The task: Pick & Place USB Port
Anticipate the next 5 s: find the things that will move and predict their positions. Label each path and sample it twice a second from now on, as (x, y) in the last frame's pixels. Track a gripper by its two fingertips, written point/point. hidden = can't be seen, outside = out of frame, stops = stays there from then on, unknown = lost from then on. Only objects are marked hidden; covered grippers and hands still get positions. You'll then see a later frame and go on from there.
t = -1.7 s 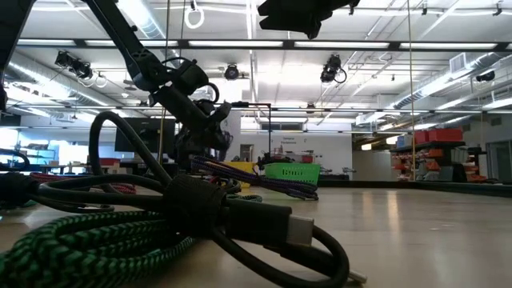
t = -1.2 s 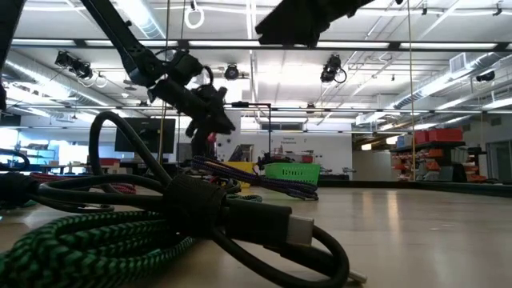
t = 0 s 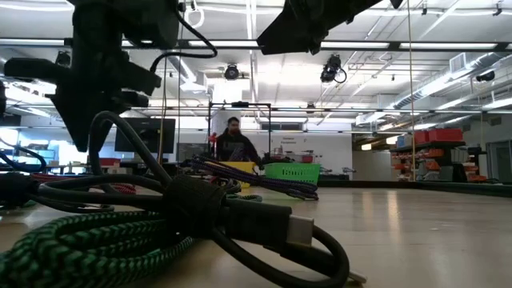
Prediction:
red braided cable: (86, 185) (86, 185) (98, 186) (144, 152) (217, 78) (214, 106) (229, 124) (241, 140) (245, 154) (246, 163) (246, 165)
robot's left gripper: (94, 150)/(82, 151) (91, 181)/(79, 183) (98, 189)/(96, 189) (155, 150)/(154, 150) (222, 73)/(222, 72) (216, 97)/(217, 96) (235, 113)/(235, 112) (244, 136)/(245, 135) (240, 144)/(243, 142) (243, 136)/(248, 133) (245, 105)/(244, 96)
robot's right gripper: (258, 44)/(263, 53) (259, 46)/(264, 54) (259, 45)/(263, 54) (259, 46)/(264, 54) (264, 55)/(268, 62) (266, 58)/(270, 65) (264, 54)/(268, 61) (264, 54)/(268, 61) (264, 54)/(268, 61) (264, 54)/(268, 62) (270, 62)/(273, 70)

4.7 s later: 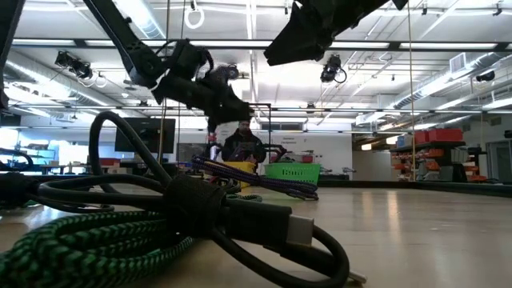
purple braided cable: (254, 178) (254, 178) (254, 178) (256, 178) (266, 170) (290, 102) (271, 30) (266, 18) (265, 16) (264, 17) (261, 21)
robot's left gripper: (253, 116)/(255, 110) (230, 105)/(228, 96) (181, 144)/(177, 139) (199, 140)/(197, 136) (213, 132)/(212, 128) (234, 89)/(236, 85) (253, 23)/(255, 16) (255, 4)/outside (253, 12)/(254, 4) outside (258, 1)/outside
robot's right gripper: (265, 57)/(269, 64) (278, 83)/(280, 91) (275, 176)/(275, 175) (264, 192)/(265, 189) (272, 186)/(272, 186) (296, 112)/(296, 112) (266, 39)/(266, 40) (262, 27)/(262, 27) (261, 22)/(261, 22) (258, 18)/(258, 19) (252, 26)/(253, 26)

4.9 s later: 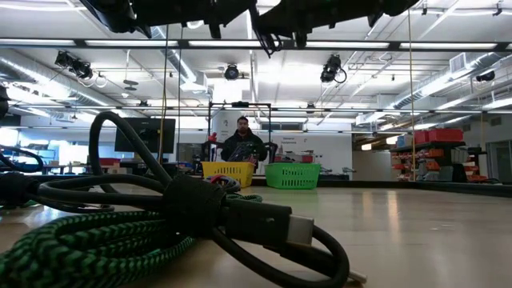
purple braided cable: (262, 19) (258, 30) (230, 92) (222, 133) (218, 144) (216, 149) (216, 150) (217, 150) (221, 153) (227, 156) (232, 160)
robot's left gripper: outside (255, 17)/(255, 16) (236, 77)/(237, 76) (227, 126)/(227, 126) (225, 139)/(226, 138) (225, 132)/(236, 127) (225, 136)/(235, 131) (224, 140)/(234, 136) (226, 140)/(234, 137) (231, 139)/(238, 138) (224, 134)/(233, 136)
robot's right gripper: (253, 25)/(253, 26) (254, 33)/(257, 37) (258, 51)/(264, 60) (248, 60)/(254, 69) stops

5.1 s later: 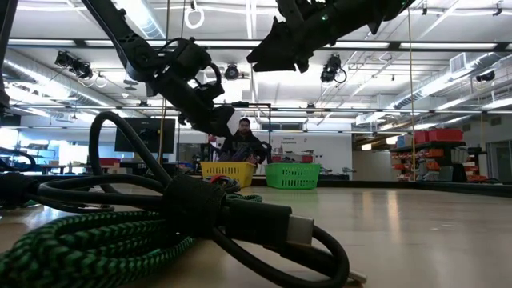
black cable with red strap: (218, 186) (218, 186) (218, 186) (218, 186) (218, 186) (218, 186) (229, 179) (257, 159) (284, 139) (287, 150) (286, 162)
robot's left gripper: (222, 135)/(230, 136) (217, 157)/(218, 150) (166, 180)/(165, 174) (180, 177)/(179, 173) (191, 173)/(192, 168) (198, 170)/(199, 165) (203, 168)/(204, 162) (205, 167)/(207, 162) (222, 156)/(225, 150) (233, 148)/(236, 142) (235, 147)/(238, 140)
robot's right gripper: (248, 61)/(254, 70) (268, 94)/(275, 98) (260, 151)/(270, 155) (238, 167)/(251, 176) (227, 158)/(241, 171) (219, 176)/(234, 189) (229, 184)/(230, 184) (277, 141)/(277, 141) (290, 136)/(290, 136) (291, 149)/(291, 149) (286, 160)/(287, 161)

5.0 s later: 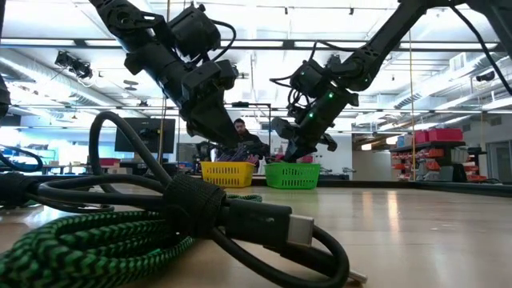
thin black USB cable: hidden hidden hidden hidden hidden hidden hidden hidden (402, 66) (319, 77) (300, 127)
robot's left gripper: (235, 147)/(238, 140) (235, 146)/(238, 140) (234, 147)/(237, 141) (234, 148)/(237, 141) (234, 148)/(237, 141) (234, 148)/(237, 140) (234, 147)/(237, 140) (234, 147)/(238, 140) (239, 143)/(243, 135) (246, 136)/(250, 127) (247, 134)/(251, 126)
robot's right gripper: (286, 160)/(287, 161) (275, 149)/(282, 152) (301, 128)/(304, 135) (410, 109)/(407, 126) outside outside outside outside (408, 73)/(409, 74) (321, 82)/(322, 82) (295, 134)/(296, 134)

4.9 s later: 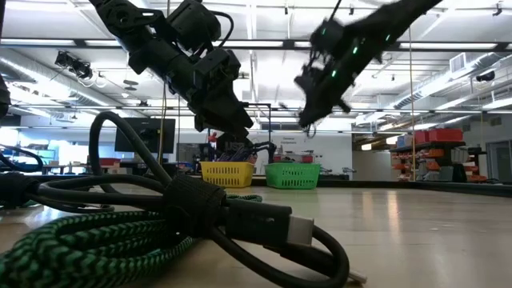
thin black USB cable: (302, 121) (293, 153) (294, 158) (292, 163) stops
black USB cable with black strap: (18, 190) (18, 190) (18, 190) (18, 190) (18, 190) (18, 190) (18, 190) (18, 190) (29, 188) (86, 166) (182, 98)
robot's left gripper: (247, 135)/(251, 126) (247, 134)/(251, 126) (247, 135)/(251, 127) (247, 135)/(251, 127) (161, 178)/(153, 170) (70, 165)/(52, 145) (55, 161)/(43, 142) (49, 167)/(37, 150) (5, 222)/outside (79, 185)/(76, 182) (190, 112)/(189, 111)
robot's right gripper: (301, 124)/(302, 124) (292, 156)/(293, 157) (296, 161)/(298, 161) (287, 153)/(297, 157) (263, 127)/(271, 135) stops

